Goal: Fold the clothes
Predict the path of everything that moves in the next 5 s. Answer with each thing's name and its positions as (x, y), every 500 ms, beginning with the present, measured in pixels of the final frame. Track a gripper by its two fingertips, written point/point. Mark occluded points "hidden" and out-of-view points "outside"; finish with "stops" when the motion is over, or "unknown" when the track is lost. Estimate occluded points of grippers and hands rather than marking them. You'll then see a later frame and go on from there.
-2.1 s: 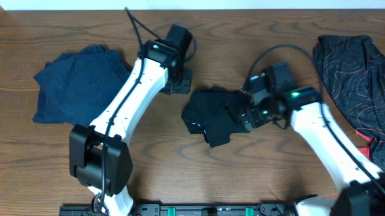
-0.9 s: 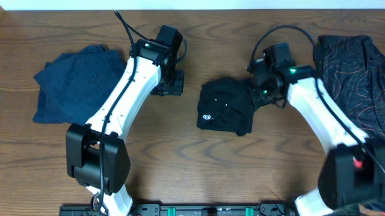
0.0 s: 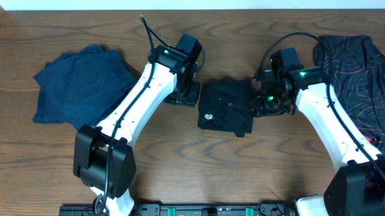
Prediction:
small black garment with white logo: (227, 106) (227, 106) (228, 106) (231, 105) (247, 105) (249, 105) (252, 108) (255, 111) (256, 111) (256, 110) (252, 113)
robot's left gripper: (182, 98)/(194, 101) (190, 108)/(203, 111) (200, 113)/(212, 118) (201, 112)/(208, 115) (193, 116)/(199, 117) (231, 75)/(236, 78) (243, 102)/(247, 104) (241, 108)/(245, 110) (240, 110)/(245, 112) (240, 111)/(245, 113) (238, 115)/(242, 117)
robot's right gripper: (248, 111)/(259, 111) (232, 120)/(246, 118) (246, 125)/(246, 125) (263, 119)/(263, 119) (285, 111)/(285, 111) (289, 110)/(289, 110) (293, 109)/(293, 109) (313, 92)/(314, 92) (281, 130)/(287, 130) (277, 119)/(282, 121) (293, 99)/(302, 103)

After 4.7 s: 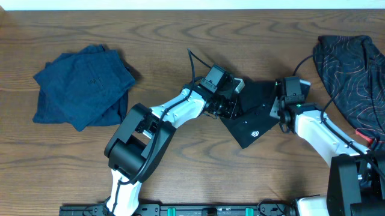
small black garment with white logo: (257, 109) (249, 115) (242, 121) (238, 124) (244, 100) (242, 105) (242, 104) (223, 90) (200, 72) (128, 57) (76, 71)
robot's left gripper: (240, 112)/(244, 114) (233, 122)/(236, 123) (204, 86)/(216, 89) (201, 88)/(213, 90) (199, 92)/(211, 94) (202, 77)/(221, 81) (209, 78)/(224, 82) (237, 93)/(241, 95) (218, 76)/(219, 76) (115, 45)/(116, 44) (43, 70)/(52, 62)
robot's right gripper: (287, 106)/(294, 109) (292, 110)/(303, 113) (269, 115)/(279, 117) (250, 130)/(256, 131) (252, 95)/(263, 93) (243, 103)/(257, 97) (277, 90)/(300, 87) (278, 93)/(300, 91) stops

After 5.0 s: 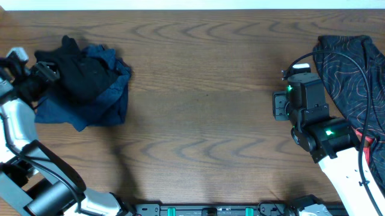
robot's left gripper: (43, 70)/(52, 62) (68, 66)/(93, 54) (80, 85)/(117, 80) (85, 119)/(124, 118) (90, 129)/(127, 127) (90, 130)/(127, 128) (90, 130)/(127, 128) (90, 130)/(127, 128) (88, 131)/(126, 130) (88, 135)/(123, 131) (94, 123)/(127, 121)
robot's right gripper: (279, 94)/(300, 93) (289, 73)/(322, 79) (312, 94)/(349, 104) (324, 130)/(362, 145) (315, 149)/(351, 165) (296, 124)/(335, 125) (277, 123)/(311, 117) stops

